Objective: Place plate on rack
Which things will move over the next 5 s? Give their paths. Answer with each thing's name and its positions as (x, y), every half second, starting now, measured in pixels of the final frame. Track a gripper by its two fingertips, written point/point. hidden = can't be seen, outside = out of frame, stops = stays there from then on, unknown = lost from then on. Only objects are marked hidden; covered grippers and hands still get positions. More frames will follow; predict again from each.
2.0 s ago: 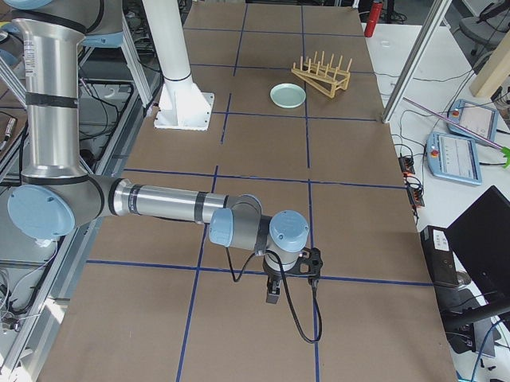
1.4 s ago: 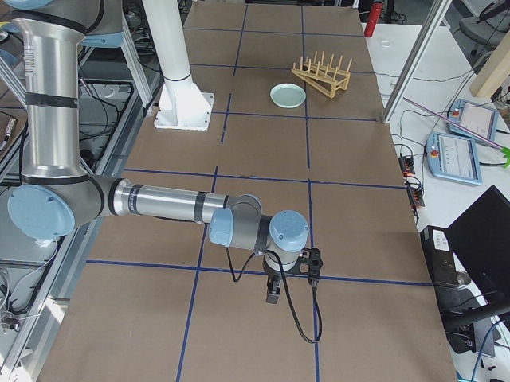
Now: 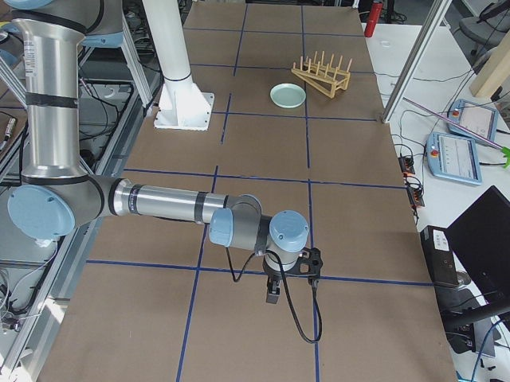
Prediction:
robot's left gripper: outside outside/(305, 4) (311, 11)/(305, 18) (296, 40)/(296, 47) (288, 70)/(288, 80) (287, 92)/(287, 104) (290, 98)/(290, 110) (288, 101)/(287, 111) (286, 104)/(286, 112) (285, 109)/(285, 110) (285, 107)/(285, 108)

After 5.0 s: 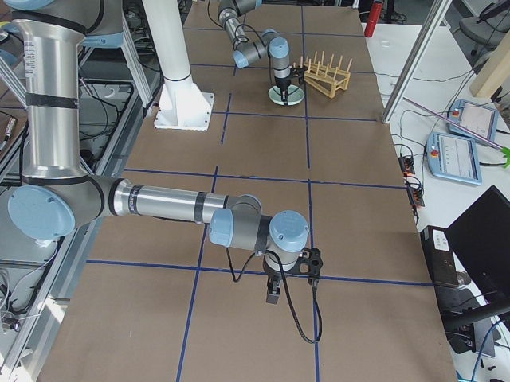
pale green plate: (286, 94) (283, 75) (294, 55) (307, 36) (319, 19) (319, 21) (330, 26) (341, 31) (347, 36) (346, 39) (345, 43)
robot's left gripper: (285, 107)/(285, 107) (283, 85)/(283, 86) (299, 48)/(299, 49) (316, 23)/(316, 23) (319, 12)/(319, 11) (321, 12)/(321, 12) (332, 14)/(333, 14) (343, 19)/(344, 18) (351, 23)/(351, 23) (349, 30)/(349, 30) (347, 32)/(347, 31)

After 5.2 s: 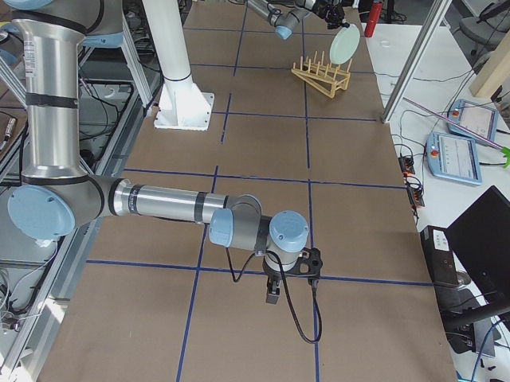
pale green plate: (344, 44) (342, 47) (341, 49) (340, 52) (339, 54) (339, 58) (339, 63) stops
robot's left gripper: (347, 32)/(347, 31) (345, 34)/(345, 34) (343, 35)/(343, 35) (343, 38)/(343, 38) (342, 43)/(342, 42) (340, 46)/(341, 44) (335, 50)/(343, 37) (337, 41)/(344, 29) (335, 28)/(338, 24) (336, 14)/(334, 20) (333, 2)/(328, 14)

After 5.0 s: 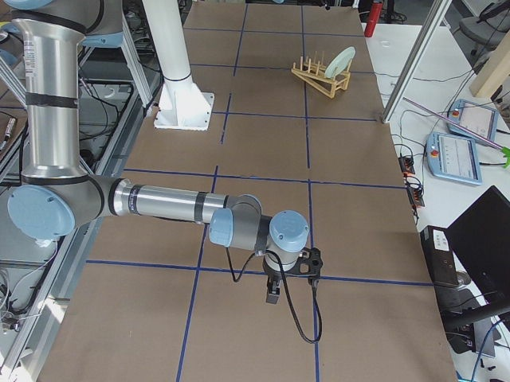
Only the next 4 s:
robot's left gripper: (333, 2)/(327, 13) outside/(317, 9) outside outside outside outside stops

